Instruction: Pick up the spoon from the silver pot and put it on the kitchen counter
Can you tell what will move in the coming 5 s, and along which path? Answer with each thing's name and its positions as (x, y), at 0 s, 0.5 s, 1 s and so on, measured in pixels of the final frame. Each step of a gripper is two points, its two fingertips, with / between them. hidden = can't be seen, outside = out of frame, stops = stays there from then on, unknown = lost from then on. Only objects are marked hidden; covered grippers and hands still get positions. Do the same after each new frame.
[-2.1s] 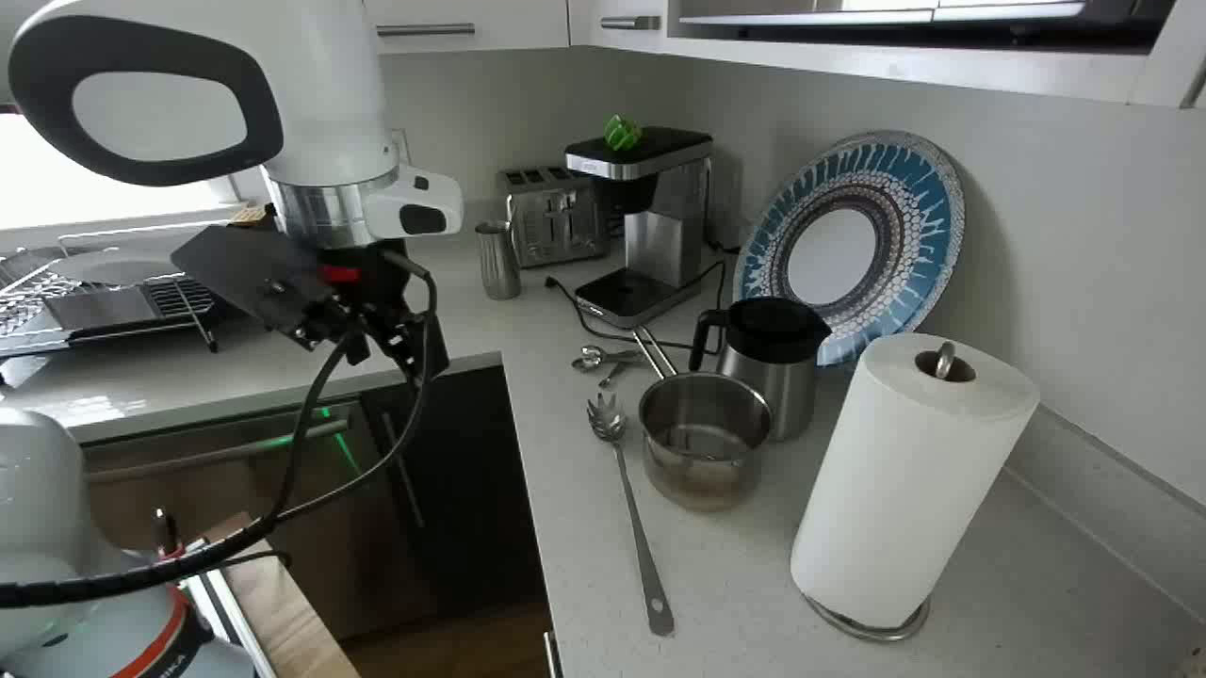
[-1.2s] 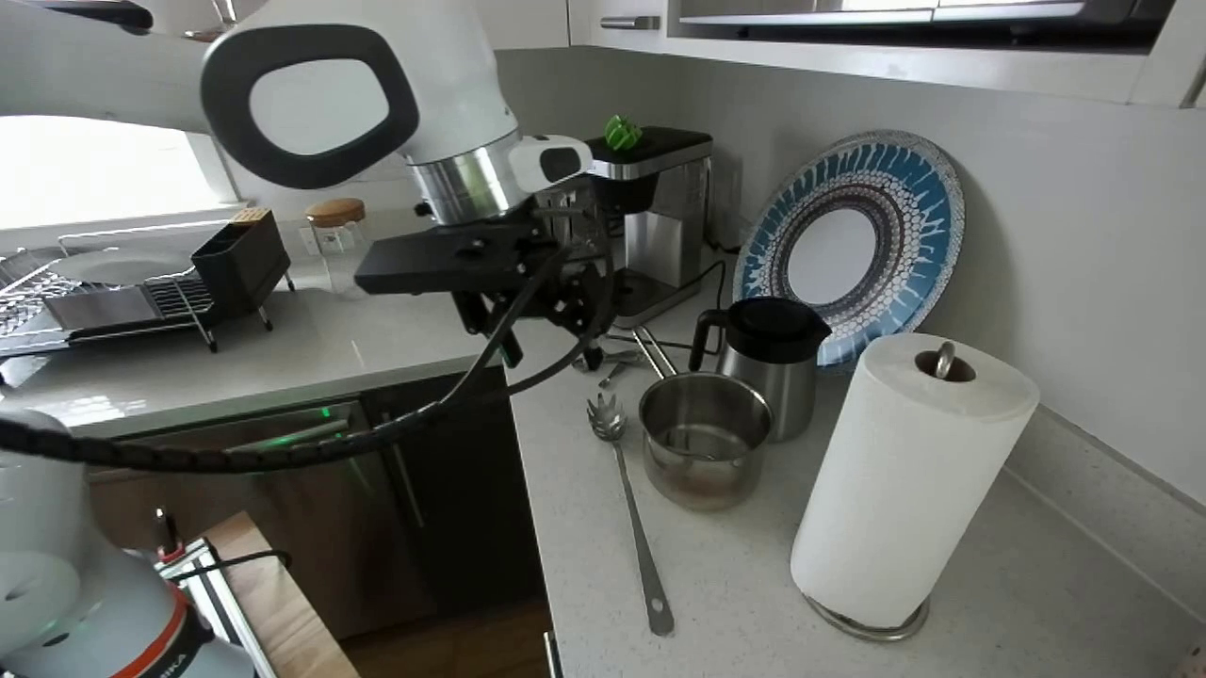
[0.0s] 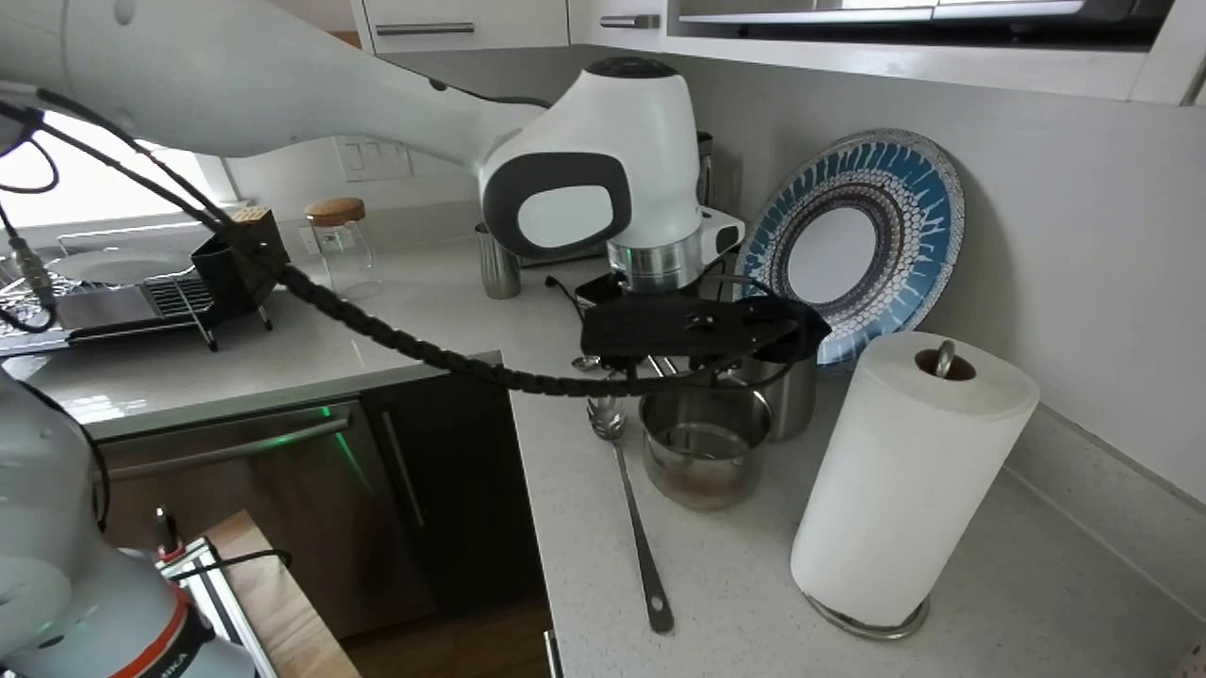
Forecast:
silver pot: (701, 433) (701, 433) (701, 433) (701, 433) (701, 433) (700, 433) (696, 433) (687, 431) (679, 430) stops
gripper: (710, 393)/(637, 394) (740, 407)/(668, 405) (725, 409)/(659, 407) (717, 436)/(665, 428) (711, 450)/(656, 429) (721, 452)/(665, 435) (715, 441)/(666, 432) (709, 442)/(647, 430) (690, 453)/(643, 444) (704, 458)/(642, 446) (691, 461)/(651, 453)

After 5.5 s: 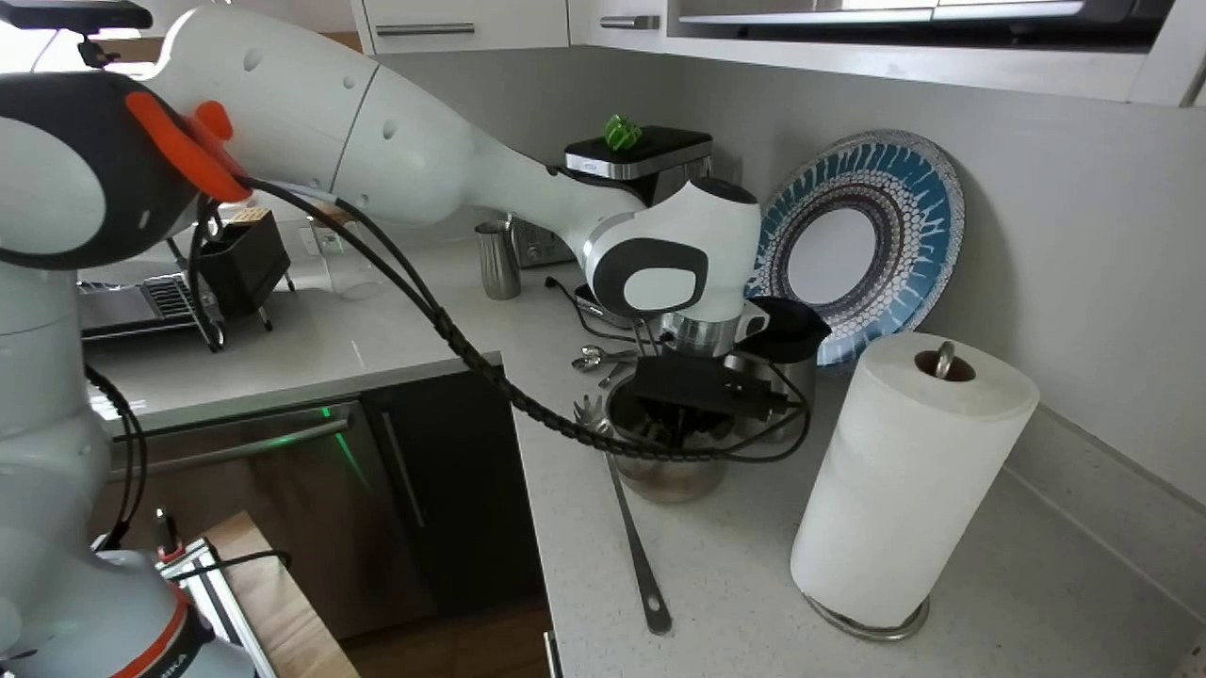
gripper: (679, 449)/(673, 447) (683, 399)/(681, 398) (681, 410)/(641, 402) (701, 417)/(638, 403) (723, 444)/(659, 427) (725, 418)/(662, 404) (720, 413)/(658, 394) (711, 429)/(651, 405) (720, 444)/(659, 418) (702, 439)/(644, 416) (703, 465)/(647, 439)

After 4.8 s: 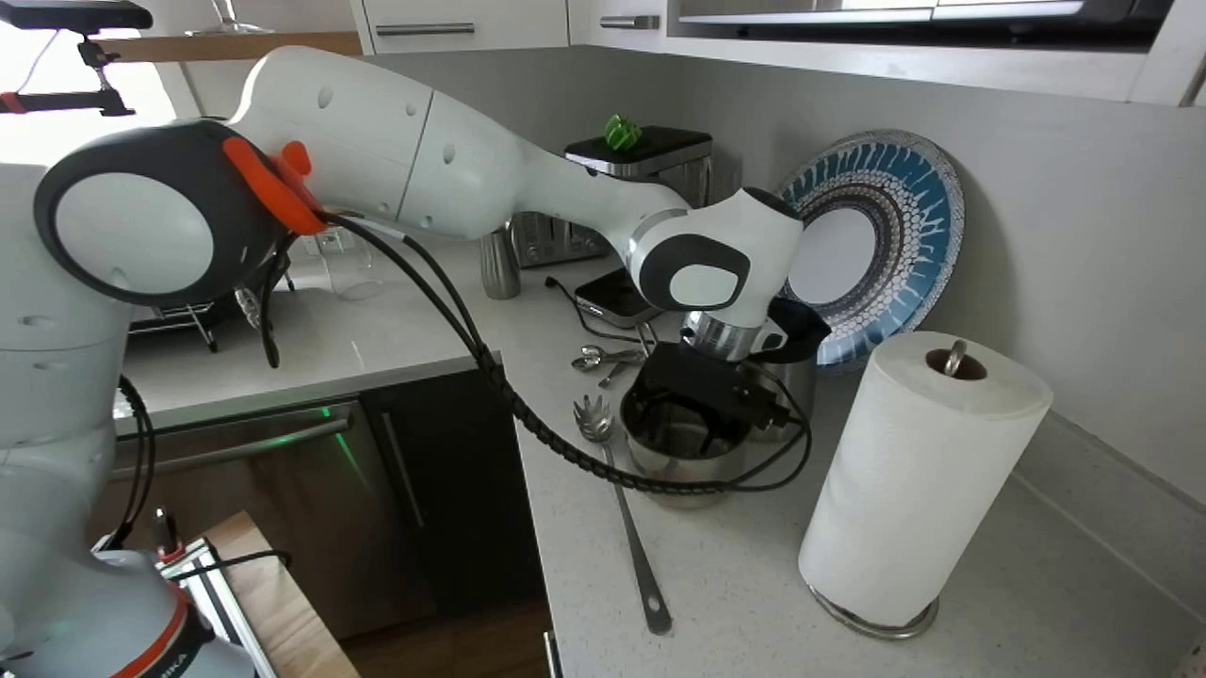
small metal spoon: hidden hidden hidden hidden hidden hidden hidden (675, 428) (642, 365) (592, 309) (557, 300)
gripper: (701, 453)/(645, 428) (701, 465)/(654, 443) (702, 455)/(650, 436) (735, 461)/(676, 444) (708, 459)/(666, 447) (698, 457)/(682, 452) (690, 442)/(690, 442) (678, 435)/(678, 435) (661, 395)/(661, 395) (591, 308)/(591, 308) (560, 319)/(560, 319)

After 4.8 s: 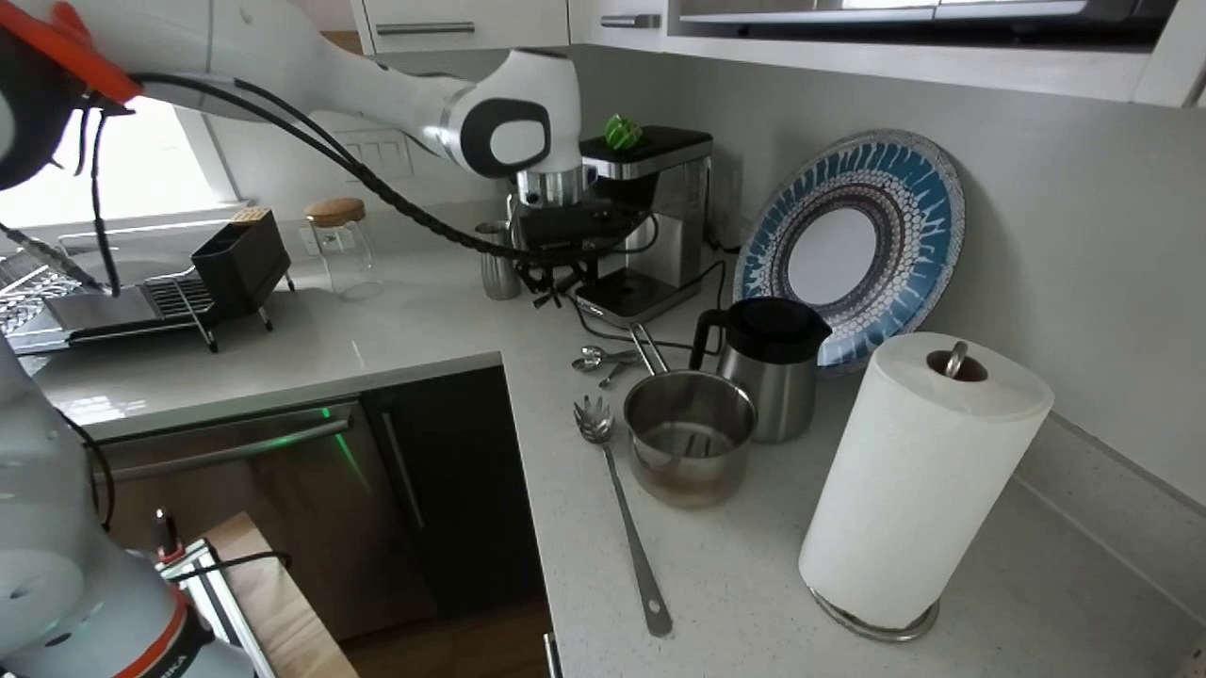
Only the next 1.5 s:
small metal spoon: (556, 292) (559, 313) (554, 339) (547, 366)
gripper: (559, 308)/(559, 308) (564, 324)/(564, 324) (577, 325)/(554, 332) (592, 322)/(542, 331)

